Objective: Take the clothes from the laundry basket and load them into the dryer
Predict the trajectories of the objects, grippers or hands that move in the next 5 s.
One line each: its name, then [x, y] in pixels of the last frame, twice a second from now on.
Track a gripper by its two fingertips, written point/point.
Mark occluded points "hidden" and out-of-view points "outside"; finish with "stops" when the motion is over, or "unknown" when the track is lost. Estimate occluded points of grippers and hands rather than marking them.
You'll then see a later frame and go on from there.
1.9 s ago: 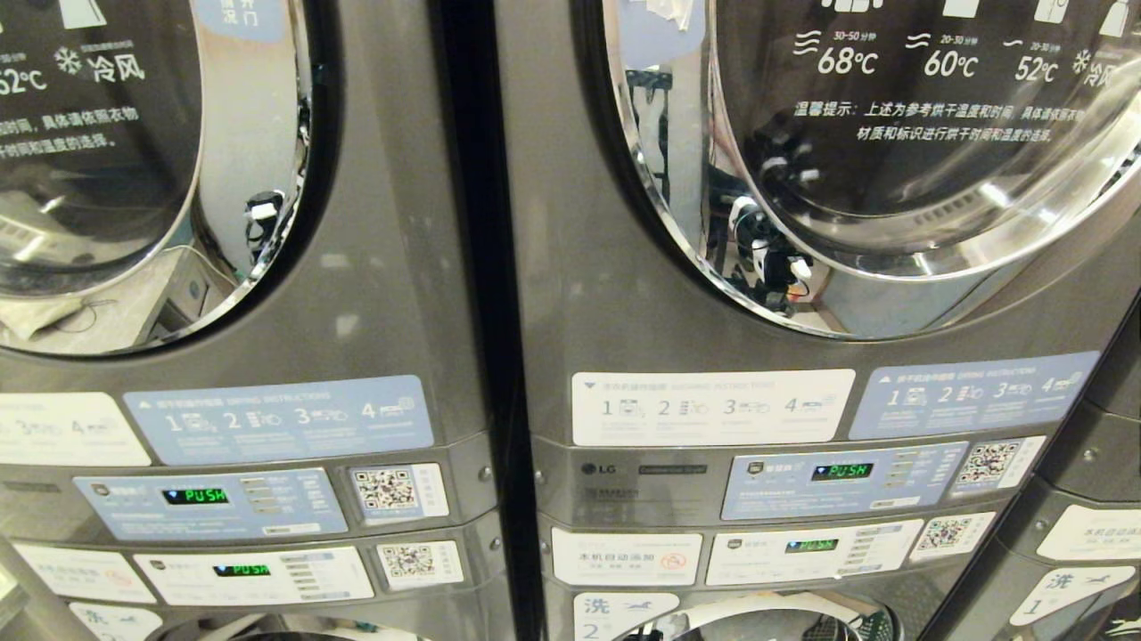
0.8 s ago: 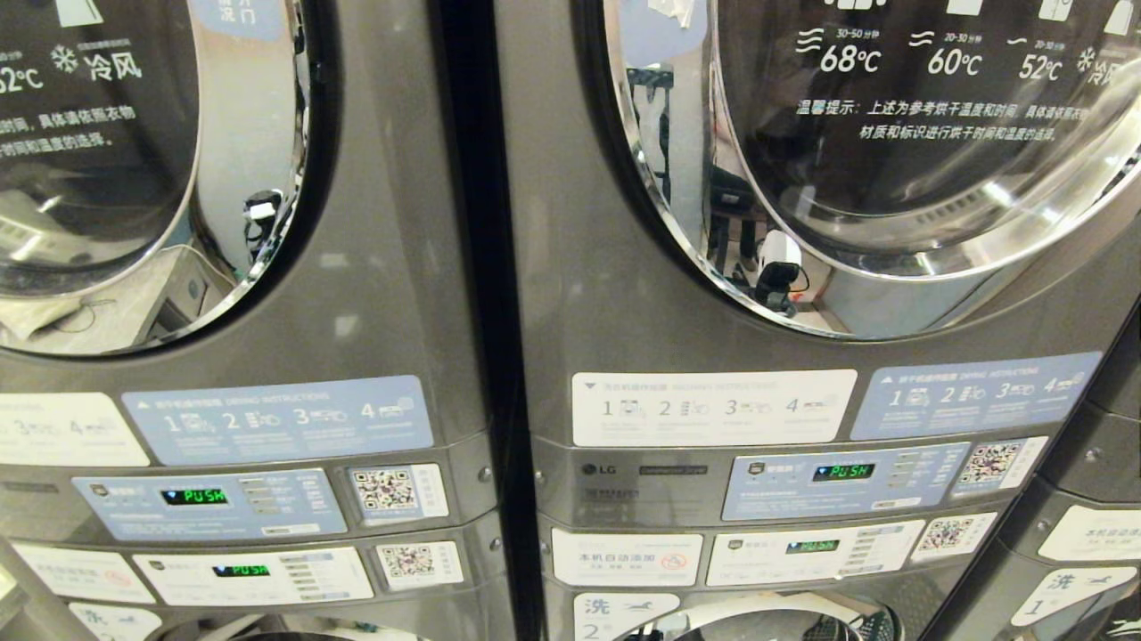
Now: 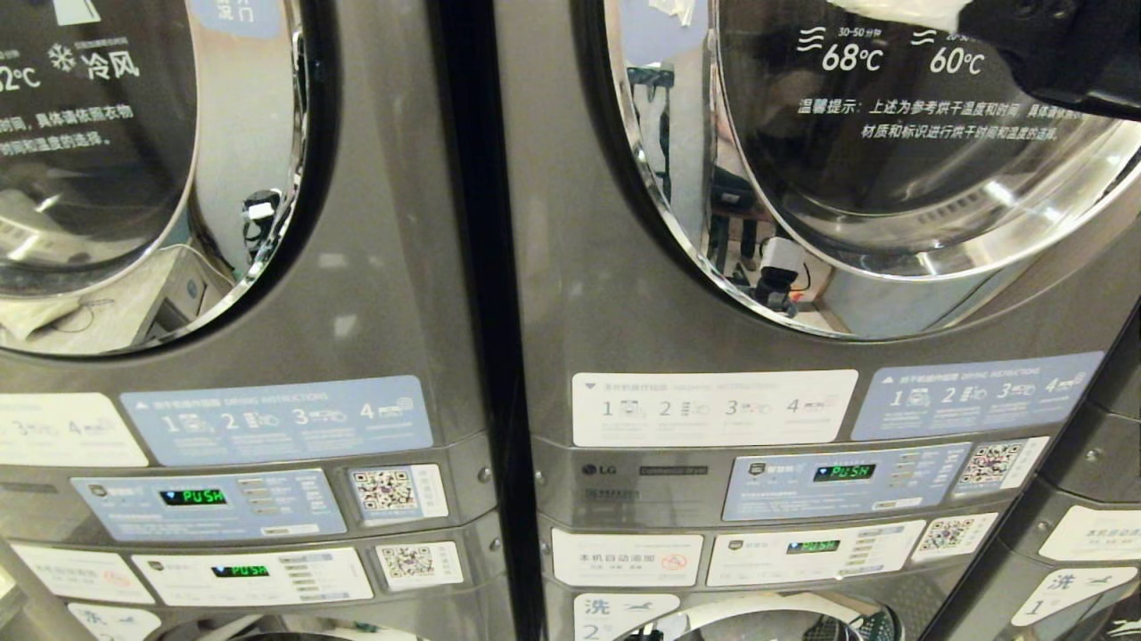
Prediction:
round glass dryer door: [882, 110] [882, 110] [882, 110] [893, 117] [904, 124] [962, 149] [1088, 284] hidden hidden hidden hidden
right gripper: [884, 11]/[890, 2] [690, 37]/[692, 22] [646, 63]/[650, 47] [653, 101]/[656, 85] [665, 141]/[669, 125] [847, 201]/[858, 178] outside outside outside outside outside

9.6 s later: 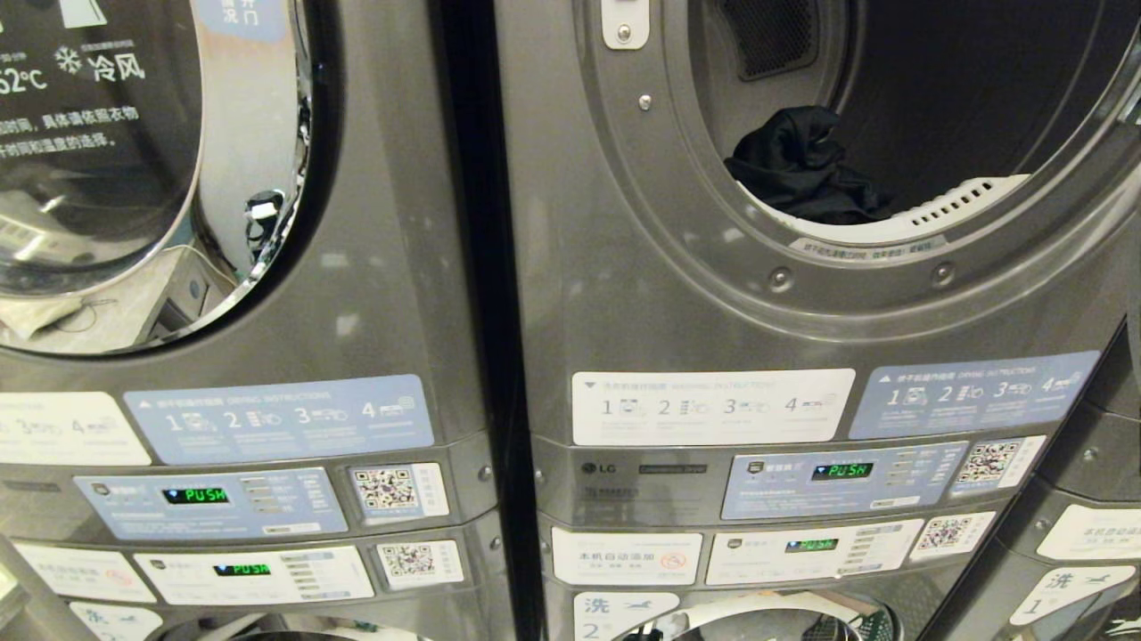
round glass dryer door: hidden hidden hidden hidden [1101, 204] [1079, 180] [1055, 164] [970, 152] [784, 144] [566, 137] [397, 134]

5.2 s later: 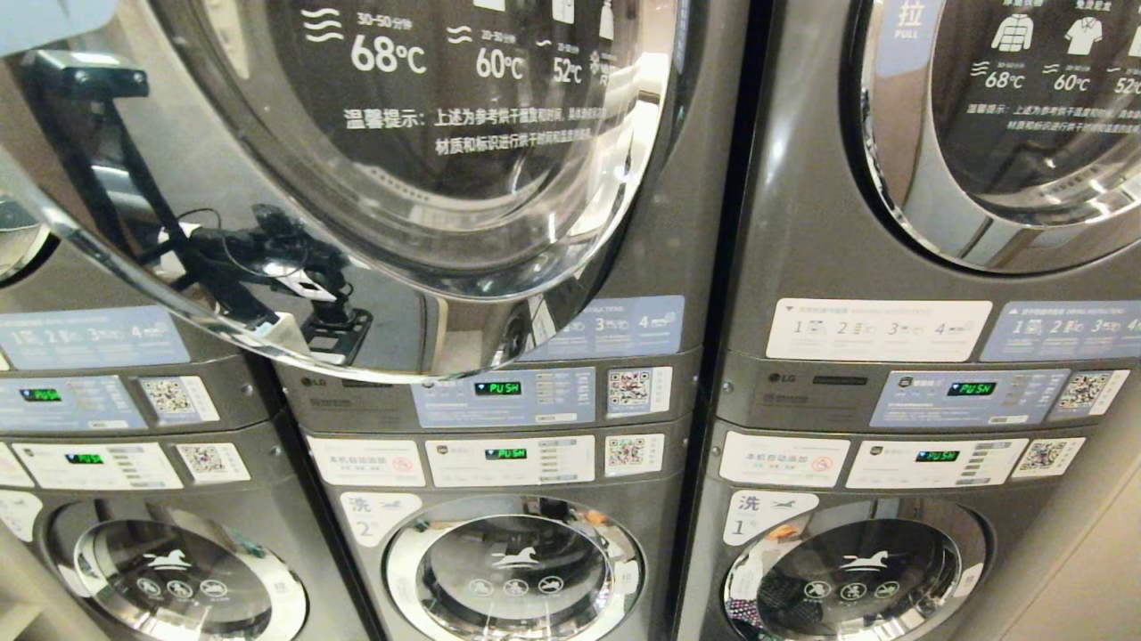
round glass dryer door: [335, 134] [305, 131] [275, 129] [273, 128] [273, 128] [271, 128] [271, 128] [271, 128] [276, 128] [289, 125] [289, 125]

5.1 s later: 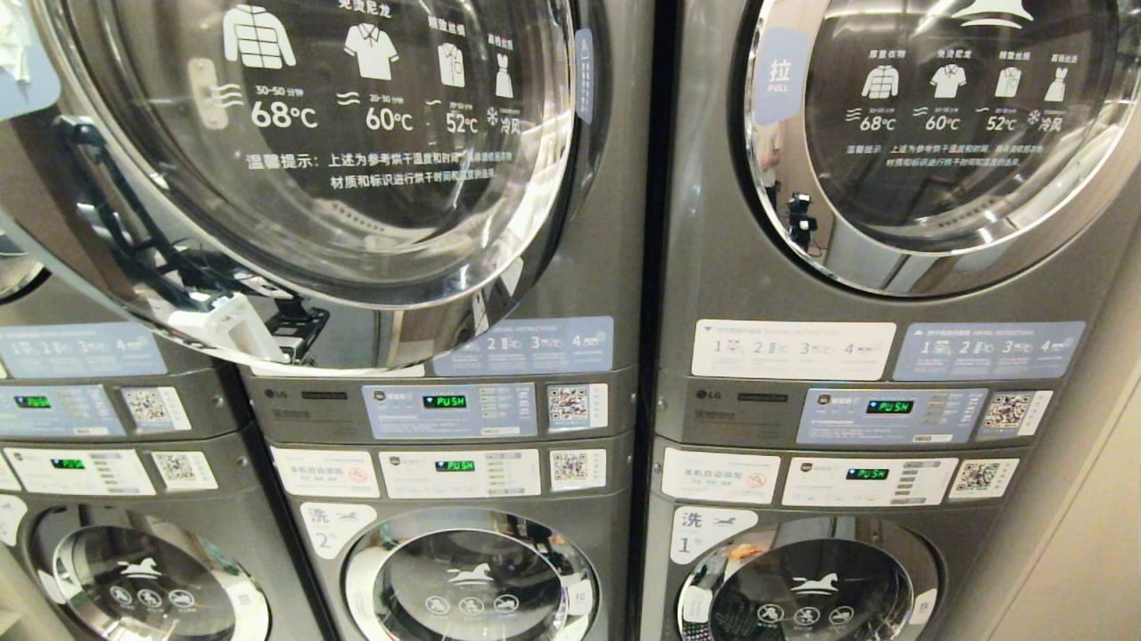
round glass dryer door: [289, 125] [289, 125] [290, 125] [294, 128] [324, 142] [465, 156] [713, 161] [813, 152] [875, 144] [878, 138] [878, 130]

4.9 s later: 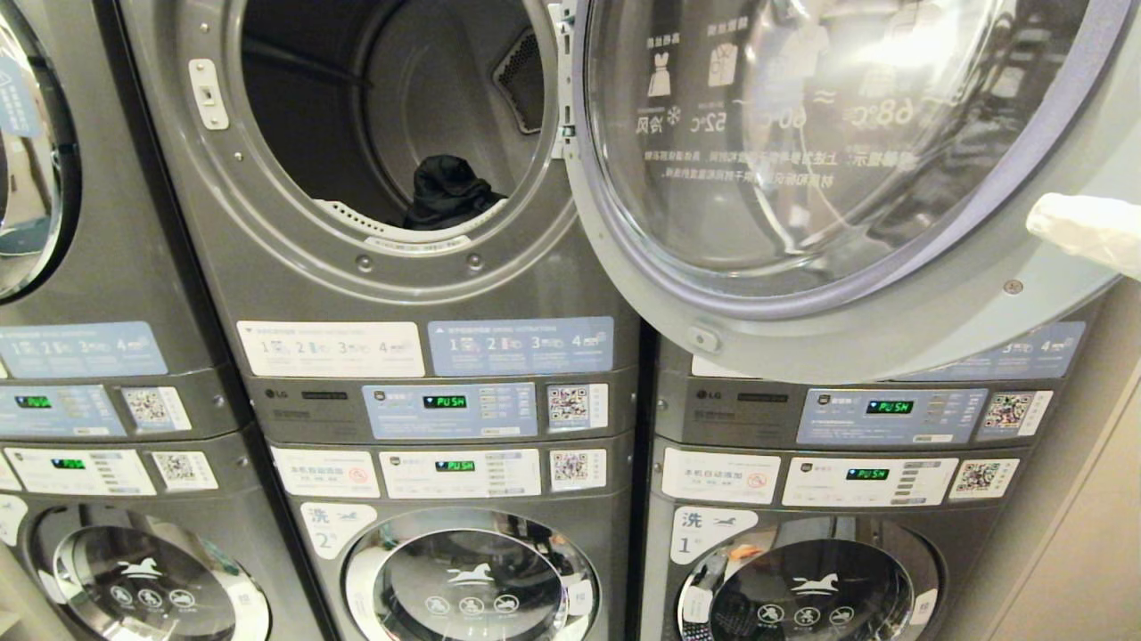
round glass dryer door: [879, 132] [872, 120] [865, 110] [859, 107] [859, 107] [859, 107] [859, 107] [859, 107] [860, 104] [861, 101] [863, 94]
right gripper: [1029, 224]/[1039, 205] [1063, 248]/[1074, 230] [1084, 317]/[1095, 299] [1039, 554]/[1052, 538] outside outside outside outside outside outside outside

